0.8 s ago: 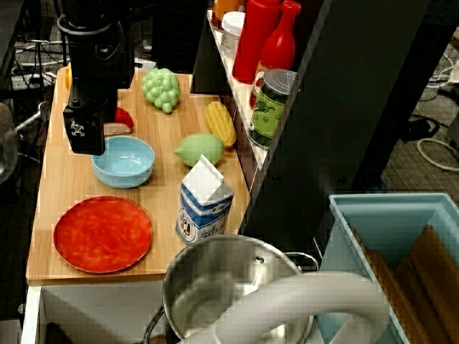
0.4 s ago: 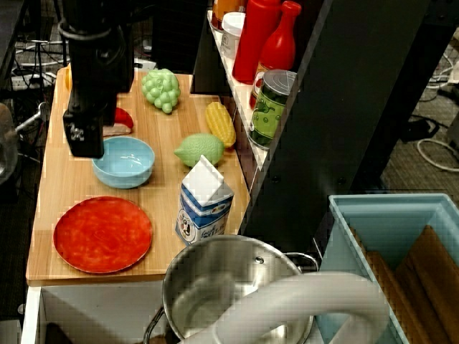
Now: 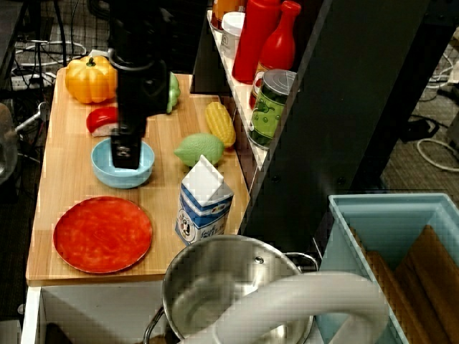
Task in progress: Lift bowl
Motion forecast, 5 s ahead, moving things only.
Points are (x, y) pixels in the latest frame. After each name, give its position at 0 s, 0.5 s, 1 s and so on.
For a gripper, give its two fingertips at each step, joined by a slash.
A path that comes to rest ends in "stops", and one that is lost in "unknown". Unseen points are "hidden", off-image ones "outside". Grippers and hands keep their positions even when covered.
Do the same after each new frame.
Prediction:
light blue bowl: (123, 162) (123, 162) (123, 162) (123, 162) (120, 159) (114, 155) (111, 138) (115, 115) (123, 97) (135, 84) (145, 72)
black robot gripper: (125, 167)/(135, 134) (125, 174)/(134, 141) (123, 181)/(131, 148) (118, 188)/(125, 155) (116, 186)/(120, 163) (112, 182)/(114, 169) (108, 161)/(110, 149) (112, 134)/(114, 124) (121, 114)/(123, 104) (132, 99)/(134, 89) (141, 85)/(143, 76)

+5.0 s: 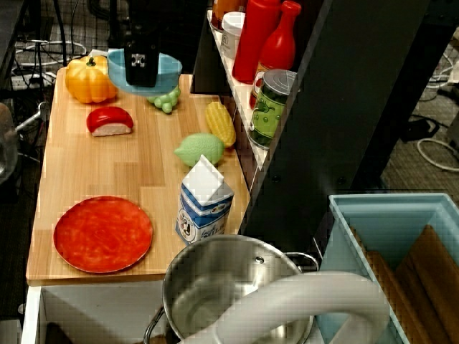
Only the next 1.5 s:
light blue bowl: (145, 72) (150, 65) stops
black robot gripper: (141, 85)/(143, 76) (146, 77)/(147, 68) stops

